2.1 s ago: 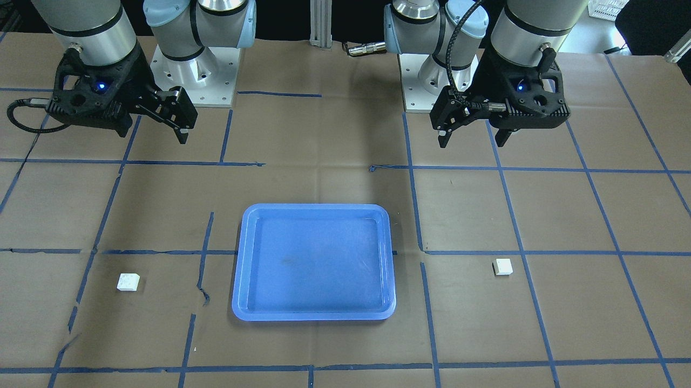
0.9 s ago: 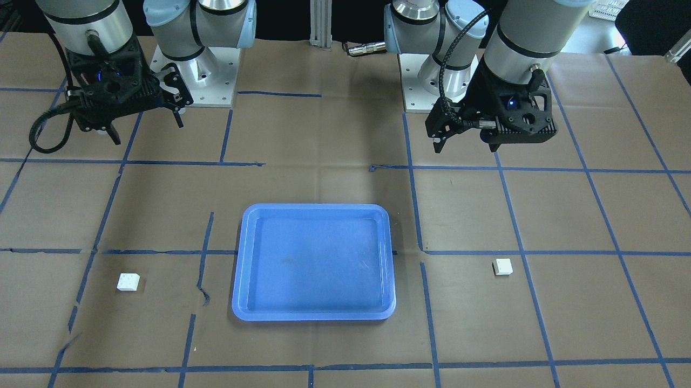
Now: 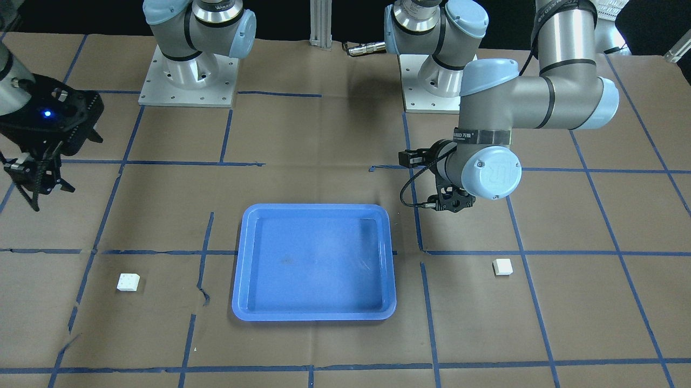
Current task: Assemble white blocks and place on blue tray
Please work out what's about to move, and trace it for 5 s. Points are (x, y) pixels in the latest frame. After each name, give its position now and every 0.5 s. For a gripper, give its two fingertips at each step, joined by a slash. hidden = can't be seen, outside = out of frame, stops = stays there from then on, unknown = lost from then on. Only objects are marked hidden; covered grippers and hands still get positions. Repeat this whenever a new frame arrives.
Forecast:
robot's left gripper: (445, 149)/(408, 153) (445, 160)/(409, 161) (455, 190)/(423, 172) (471, 235)/(451, 202) (494, 273)/(483, 236) (500, 279)/(493, 241) (503, 284)/(498, 248) (501, 287)/(496, 252) (504, 279)/(501, 264) (473, 283)/(471, 268) (384, 278)/(383, 263)
robot's right gripper: (99, 143)/(72, 187) (72, 181)/(55, 227) (88, 227)/(71, 272) (99, 248)/(83, 291) (119, 253)/(107, 294) (129, 257)/(118, 296) (128, 258)/(118, 297) (128, 260)/(118, 296) (129, 262)/(120, 295) (129, 271)/(124, 290) (122, 273)/(118, 289)

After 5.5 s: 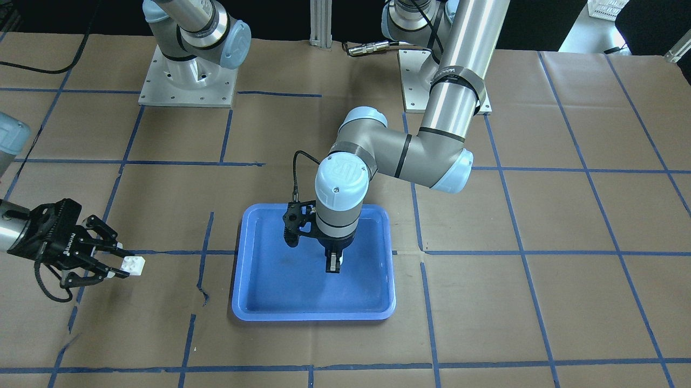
white block: (133, 265) (157, 250) (182, 236) (224, 236) (255, 239) (276, 243) (298, 248) (309, 250) stops
robot's left gripper: (333, 264)/(333, 250) (320, 259)/(322, 242) (326, 263)/(328, 229) (373, 226)/(367, 188) (428, 178)/(400, 144) (449, 154)/(400, 134) (458, 127)/(405, 122) (462, 129)/(410, 126) (465, 132)/(413, 129) stops
robot's right gripper: (129, 260)/(124, 276) (168, 234)/(165, 250) (181, 229)/(179, 244) (216, 229)/(215, 244) (272, 232)/(271, 248) (295, 243)/(294, 257) (302, 244)/(300, 258) (306, 243)/(305, 258) stops

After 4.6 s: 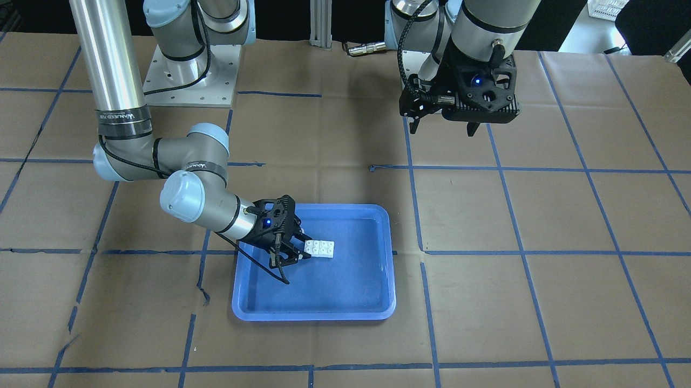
robot's right gripper: (309, 242)/(308, 256) (309, 240)/(308, 254) (309, 240)/(308, 254) (310, 241)/(309, 255) (310, 240)/(309, 255) (310, 238)/(309, 256) (306, 237)/(300, 268) (277, 232)/(259, 270) (236, 223)/(200, 254) (196, 182)/(145, 198) (181, 126)/(124, 125)

